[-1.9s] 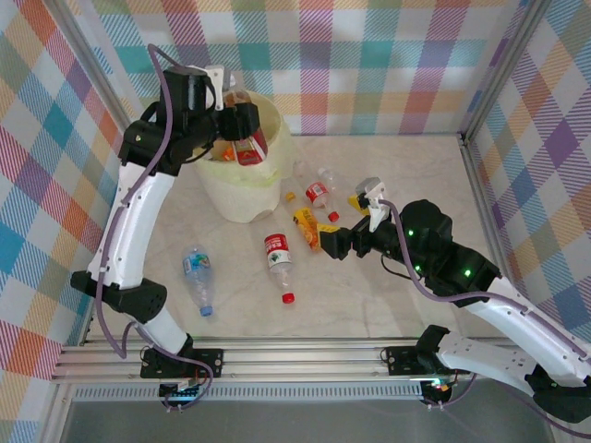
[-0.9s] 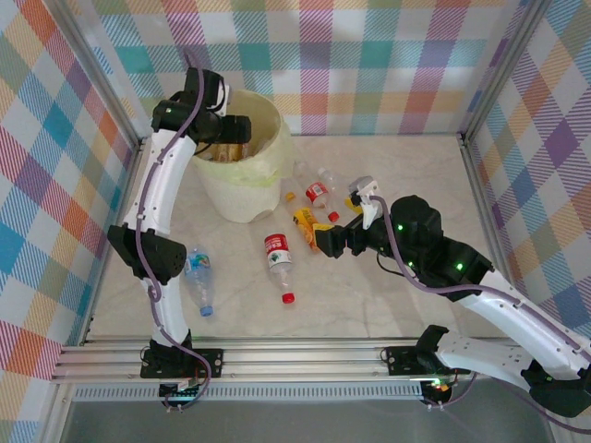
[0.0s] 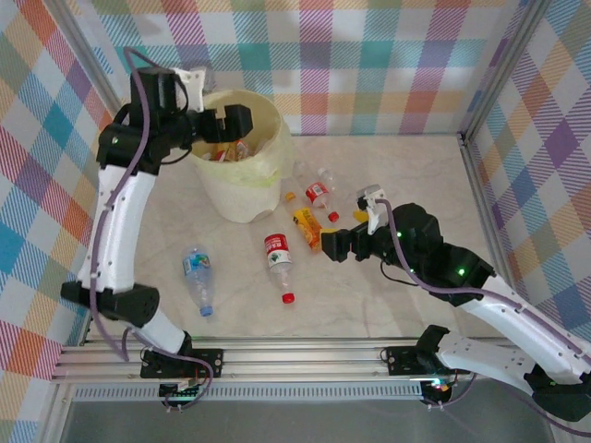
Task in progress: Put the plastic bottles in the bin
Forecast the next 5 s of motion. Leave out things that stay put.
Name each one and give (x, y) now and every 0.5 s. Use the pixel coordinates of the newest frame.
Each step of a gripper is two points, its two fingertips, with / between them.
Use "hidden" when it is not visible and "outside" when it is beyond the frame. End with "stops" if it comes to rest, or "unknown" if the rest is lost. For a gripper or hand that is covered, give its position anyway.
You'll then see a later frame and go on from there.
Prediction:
water bottle with red and white label: (278, 256) (278, 256) (278, 256) (278, 256) (278, 256) (278, 254) (277, 253) (272, 252) (260, 222) (241, 160) (223, 120)
robot's left gripper: (215, 119)/(249, 121) (225, 193)/(250, 199) (229, 232)/(252, 236) (228, 243)/(250, 247) (228, 243)/(250, 247) (229, 248)/(251, 247) (253, 253)/(271, 247) (266, 248)/(279, 243) (254, 212)/(267, 208) (231, 138)/(249, 136) (206, 102)/(226, 98)
robot's right gripper: (324, 229)/(355, 212) (315, 252)/(345, 240) (301, 268)/(331, 260) (285, 273)/(314, 268) (272, 275)/(298, 272) (281, 274)/(299, 271) (273, 274)/(288, 267) (270, 275)/(283, 268) (270, 273)/(291, 259) (299, 253)/(324, 231) (328, 227)/(359, 203)

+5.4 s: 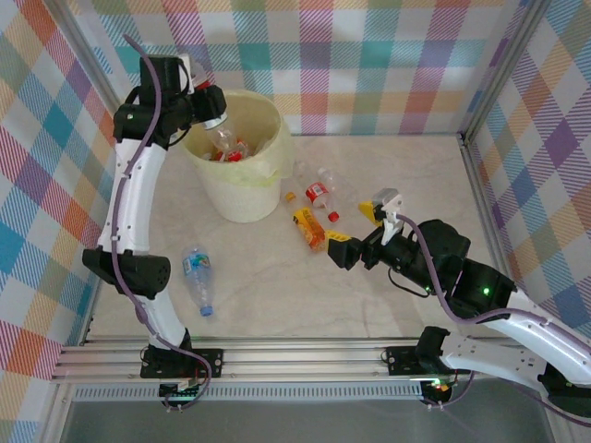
water bottle with red and white label: (211, 111) (219, 139) (239, 143) stops
orange juice bottle: (307, 223) (307, 223) (307, 223) (307, 223) (307, 223) (307, 223) (307, 224) (309, 226) (308, 231) (299, 238) (295, 235)
robot's left gripper: (198, 105)/(218, 102) (200, 129)/(226, 126) (191, 125)/(226, 120) (209, 163)/(237, 162) (235, 240)/(255, 239) (249, 250)/(271, 249) (253, 248)/(275, 248) (257, 247)/(280, 247) (279, 239)/(299, 236) (291, 233)/(303, 227) (291, 232)/(301, 227)
robot's right gripper: (329, 228)/(361, 204) (327, 230)/(359, 208) (322, 227)/(356, 208) (319, 222)/(348, 213) (312, 235)/(335, 228) (304, 231)/(326, 221) (308, 239)/(326, 228) (312, 239)/(329, 232) (308, 251)/(321, 246) (298, 263)/(308, 259) (294, 266)/(307, 260)

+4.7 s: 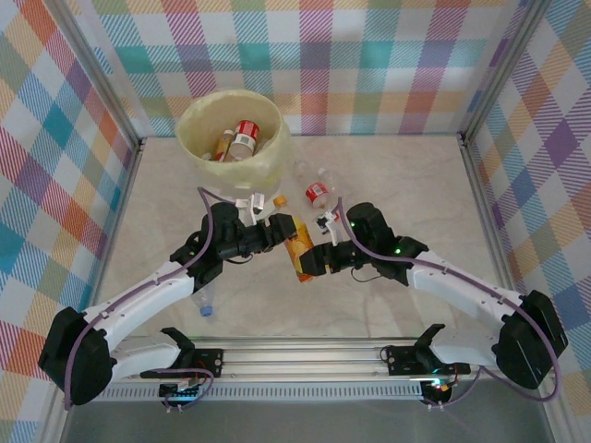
orange juice bottle: (295, 241) (295, 232) (272, 187) (241, 139) (219, 120) (219, 132) (218, 139) (216, 141) stops
robot's left gripper: (291, 231)/(301, 226) (288, 223)/(298, 219) (264, 175)/(281, 173) (217, 119)/(239, 116) (199, 102)/(222, 99) (205, 118)/(227, 116) (202, 134)/(231, 129) (193, 116)/(226, 109) (214, 160)/(242, 159) (250, 233)/(273, 236) (263, 248)/(286, 251)
robot's right gripper: (296, 264)/(306, 259) (298, 266)/(313, 256) (320, 242)/(344, 220) (291, 246)/(324, 213) (287, 237)/(323, 205) (290, 241)/(325, 211) (295, 240)/(331, 213) (307, 238)/(344, 213) (338, 225)/(375, 209) (333, 223)/(359, 218) (329, 211)/(347, 208)

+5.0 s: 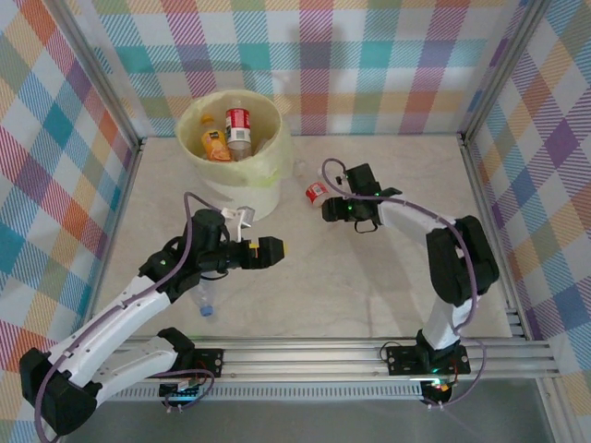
cola bottle with red label: (315, 190) (315, 189) (315, 188) (317, 196) (320, 203) (320, 222) (314, 217) (287, 184) (234, 130) (211, 112) (218, 122)
robot's left gripper: (263, 248)/(286, 251) (267, 251)/(291, 253) (272, 251)/(296, 254) (274, 249)/(299, 249) (289, 242)/(313, 236) (313, 223)/(329, 216) (315, 218)/(325, 213) (280, 171)/(292, 166) (222, 120)/(239, 116) (197, 106)/(212, 96) (207, 120)/(222, 106)
robot's right gripper: (329, 211)/(348, 208) (327, 214)/(340, 213) (328, 214)/(336, 213) (332, 219)/(340, 218) (337, 237)/(344, 236) (339, 260)/(344, 259) (336, 263)/(343, 262) (337, 235)/(356, 226) (338, 199)/(361, 184) (336, 198)/(359, 183) (334, 196)/(358, 181)

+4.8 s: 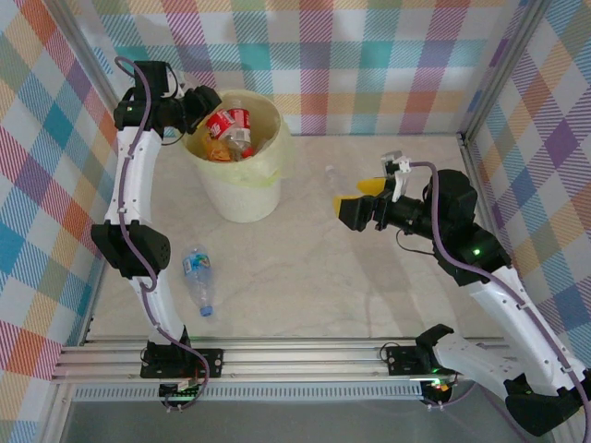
cola bottle with red label: (216, 120) (221, 125) (225, 130) stops
clear bottle with white cap: (338, 189) (338, 189) (338, 189) (338, 189) (338, 189) (339, 191) (340, 192) (340, 206) (329, 222) (322, 234) (301, 203)
robot's left gripper: (206, 117)/(220, 105) (204, 129)/(223, 112) (176, 117)/(203, 102) (209, 181)/(233, 177) (242, 246)/(262, 243) (263, 254)/(285, 254) (270, 251)/(292, 249) (284, 245)/(303, 238) (302, 237)/(317, 228) (312, 230)/(322, 222) (313, 226)/(321, 219)
robot's right gripper: (336, 197)/(360, 182) (334, 196)/(358, 183) (333, 196)/(362, 187) (331, 200)/(359, 197) (328, 190)/(354, 188) (331, 191)/(353, 188) (336, 197)/(352, 194) (337, 214)/(353, 213) (326, 241)/(337, 239) (320, 251)/(330, 249) (317, 250)/(331, 248)

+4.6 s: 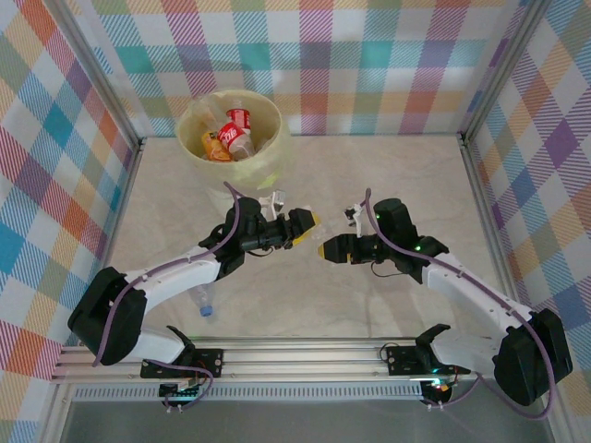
clear bottle with white cap: (321, 236) (296, 194) (271, 153) (249, 115) (248, 114) (257, 123) (261, 129) stops
robot's left gripper: (312, 230)/(321, 222) (312, 218)/(320, 212) (264, 145)/(275, 139) (232, 105)/(244, 95) (233, 108)/(244, 97) (234, 109)/(250, 97) (224, 105)/(243, 95) (188, 176)/(217, 169) (185, 274)/(215, 263) (186, 283)/(214, 271) (191, 278)/(218, 266)
robot's right gripper: (320, 250)/(330, 249) (317, 249)/(331, 246) (325, 224)/(342, 212) (328, 222)/(348, 209) (330, 220)/(351, 206) (330, 220)/(351, 206) (331, 221)/(353, 207) (328, 230)/(347, 215) (325, 234)/(342, 220) stops

